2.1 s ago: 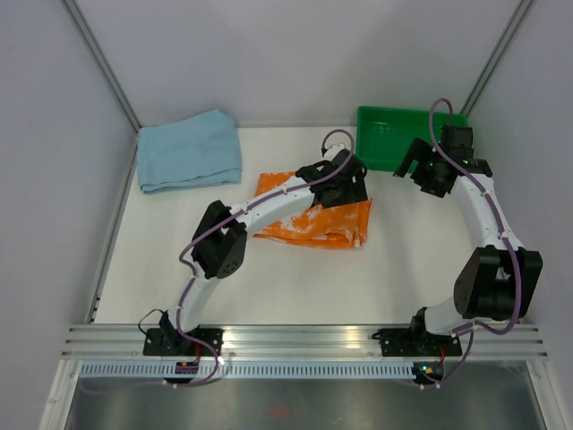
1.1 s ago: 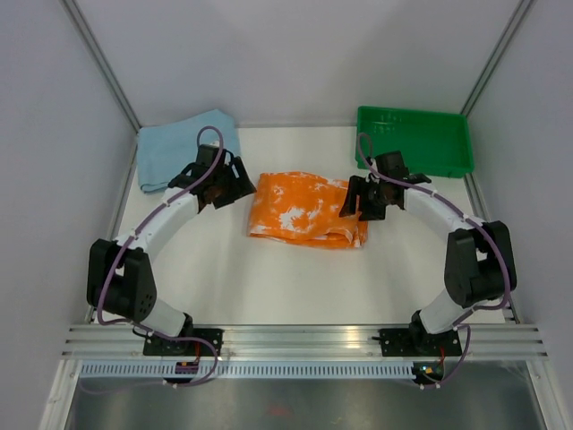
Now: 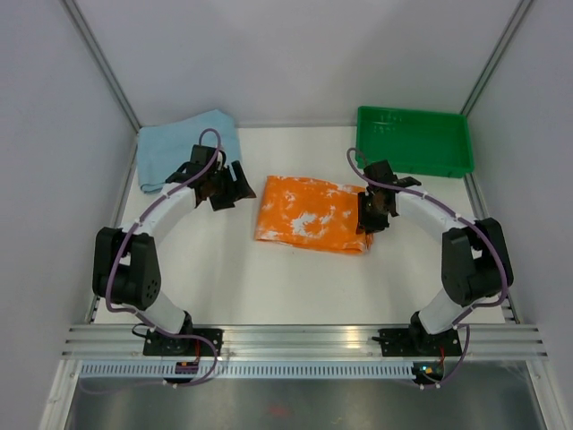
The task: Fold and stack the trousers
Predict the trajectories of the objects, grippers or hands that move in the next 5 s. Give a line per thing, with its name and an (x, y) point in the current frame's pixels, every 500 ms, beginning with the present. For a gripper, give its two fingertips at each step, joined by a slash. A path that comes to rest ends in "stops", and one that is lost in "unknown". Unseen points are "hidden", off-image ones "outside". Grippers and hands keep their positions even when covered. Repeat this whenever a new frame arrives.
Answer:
orange tie-dye trousers: (314, 215) (314, 215) (314, 216) (315, 216) (316, 216) (315, 215) (315, 215) (300, 203) (239, 146) (216, 155) (201, 155)
light blue folded trousers: (190, 153) (190, 153) (190, 153) (190, 153) (190, 153) (190, 153) (190, 153) (190, 153) (190, 153) (187, 153) (177, 150)
robot's left gripper: (235, 204)/(254, 195) (250, 173)/(255, 172) (283, 187)/(283, 187) (282, 194)/(283, 194) (257, 179)/(279, 176) (257, 207)/(276, 203) (262, 208)/(277, 204) (266, 204)/(266, 204) (193, 137)/(193, 137) (178, 155)/(178, 155) (157, 151)/(157, 151)
robot's right gripper: (358, 231)/(364, 232) (350, 183)/(350, 183) (353, 238)/(353, 238) (356, 227)/(356, 227) (350, 209)/(376, 212) (364, 214)/(387, 227) (348, 206)/(366, 216) (350, 210)/(350, 210) (279, 133)/(279, 133) (260, 153)/(261, 154) (254, 154)/(270, 156)

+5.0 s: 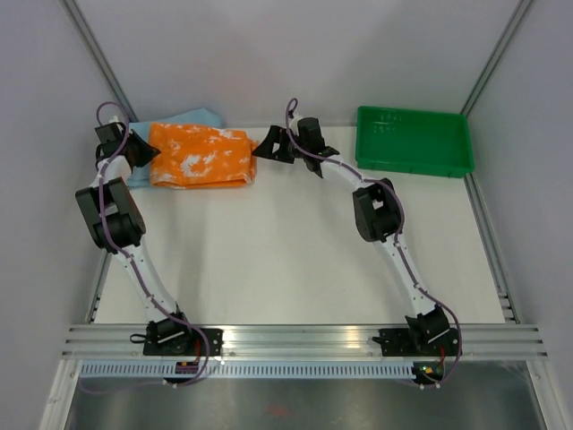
orange tie-dye trousers: (202, 156) (188, 144) (180, 143) (177, 145) (173, 146) (171, 150) stops
robot's left gripper: (158, 152)/(158, 152) (143, 132)/(143, 132) (133, 133)/(133, 133) (130, 133)/(130, 133) (123, 141)/(123, 141) (110, 147)/(127, 136) (104, 137)/(124, 125) (157, 146)/(180, 139) (178, 179)/(203, 177) (178, 199)/(205, 200) (176, 201)/(203, 201)
robot's right gripper: (253, 154)/(269, 157) (258, 157)/(275, 159) (265, 184)/(282, 186) (269, 183)/(288, 186) (276, 164)/(299, 166) (276, 166)/(299, 166) (292, 149)/(317, 148) (365, 112)/(393, 118) (384, 166)/(415, 171) (378, 180)/(408, 184) (376, 177)/(406, 180)

